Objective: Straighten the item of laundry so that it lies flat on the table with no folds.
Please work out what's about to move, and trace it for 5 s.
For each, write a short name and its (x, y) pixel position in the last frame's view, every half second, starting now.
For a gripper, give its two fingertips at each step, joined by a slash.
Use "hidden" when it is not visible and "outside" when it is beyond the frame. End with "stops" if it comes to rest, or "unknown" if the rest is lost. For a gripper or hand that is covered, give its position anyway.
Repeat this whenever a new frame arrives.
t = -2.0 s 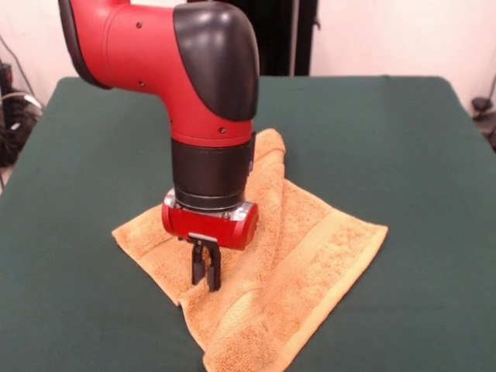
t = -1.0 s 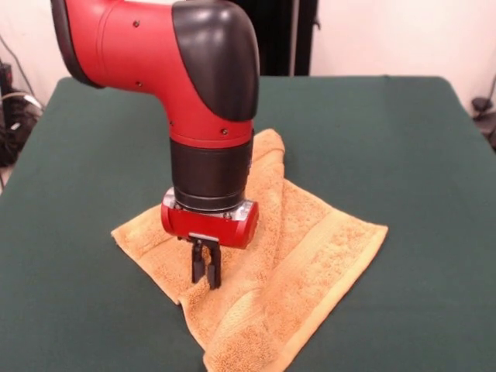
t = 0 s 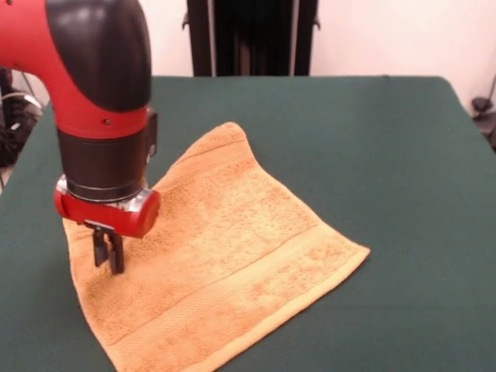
gripper: (115, 269)/(115, 269) (122, 273)/(93, 263) (135, 278)/(104, 268) (156, 246)/(124, 238) (240, 206)/(200, 200) (300, 187)/(257, 182) (332, 215)/(290, 210) (319, 258)/(281, 253) (324, 278)/(289, 272) (321, 273)/(321, 273) (330, 274)/(330, 274)

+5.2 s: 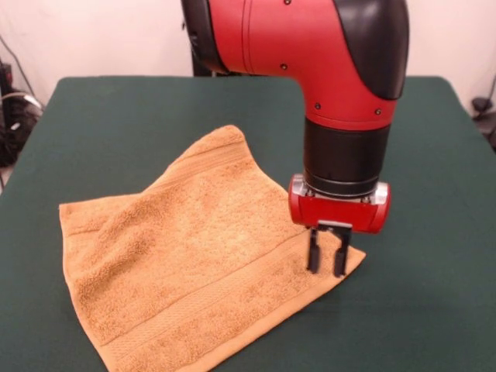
gripper: (334, 275)/(322, 273) (342, 277)/(307, 271) (341, 282)/(306, 275) (319, 301)/(284, 294) (317, 305)/(282, 298) (299, 303)/(295, 302) (298, 304)/(298, 304) (310, 310)/(310, 310) (329, 345)/(329, 345) (359, 363)/(317, 355) (379, 335)/(336, 328)

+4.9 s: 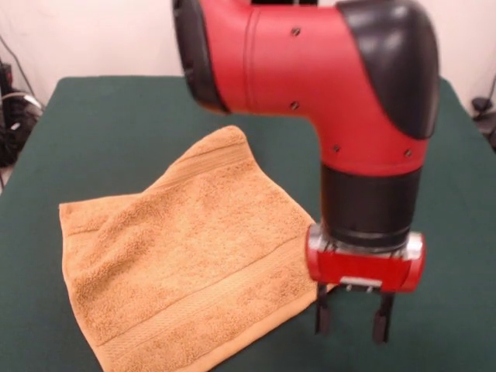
gripper: (372, 349)/(329, 341) (409, 276)/(364, 270) (376, 232)/(332, 225) (324, 227)/(285, 219) (336, 220)/(299, 213) (373, 227)/(334, 221) (381, 245)/(341, 239) (360, 280)/(324, 273) (362, 289)/(327, 282) (362, 290)/(328, 283) (350, 286)/(350, 286)

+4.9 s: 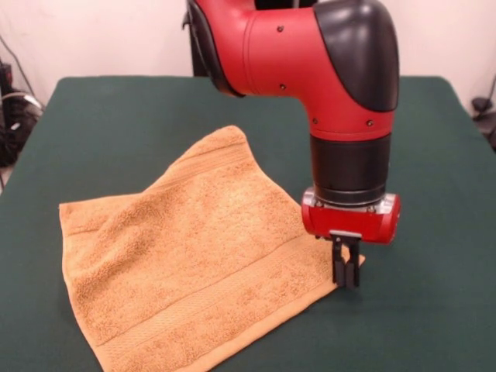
orange towel: (195, 258) (195, 258) (195, 258) (195, 258) (195, 258) (195, 258) (195, 258) (195, 258) (195, 260) (197, 262) (206, 264)
gripper: (348, 286)/(348, 286) (356, 285)/(356, 285) (378, 287)/(343, 281) (384, 282)/(348, 276) (374, 243)/(339, 238) (341, 229)/(307, 225) (308, 240)/(277, 235) (295, 249)/(265, 243) (295, 251)/(265, 246) (275, 256)/(275, 256) (277, 260)/(277, 260)

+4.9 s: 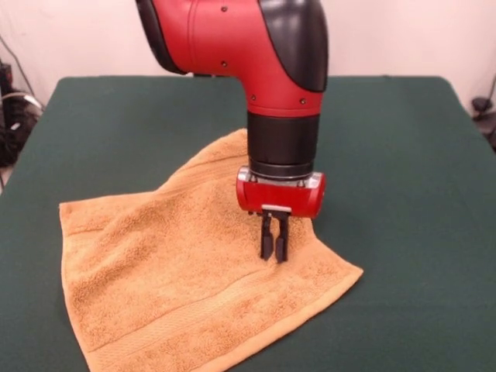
orange towel: (199, 264) (234, 262) (274, 262) (291, 263) (290, 263) stops
gripper: (276, 260)/(276, 260) (294, 249)/(294, 249) (370, 218)/(370, 218) (368, 228)/(367, 228) (362, 237)/(325, 232) (370, 241)/(332, 236) (368, 245)/(330, 240) (310, 260)/(276, 253) (263, 266)/(233, 258) stops

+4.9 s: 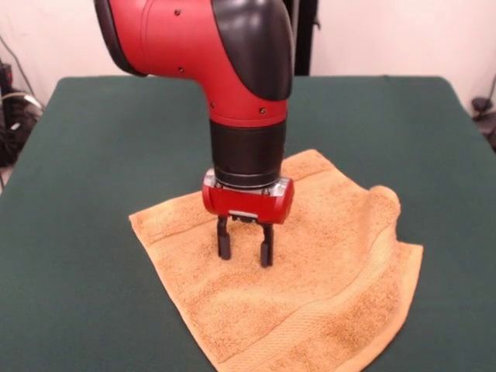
orange towel: (288, 262) (284, 262) (281, 262) (281, 262) (281, 262) (281, 262) (281, 262) (280, 262) (279, 261) (265, 257) (206, 239)
gripper: (263, 264)/(232, 258) (217, 242)/(188, 236) (153, 210)/(124, 202) (139, 181)/(110, 172) (180, 182)/(151, 175) (189, 188)/(161, 181) (201, 199)/(174, 193) (196, 205)/(177, 201) (189, 205)/(189, 205) (188, 201)/(188, 201) (123, 154)/(123, 154)

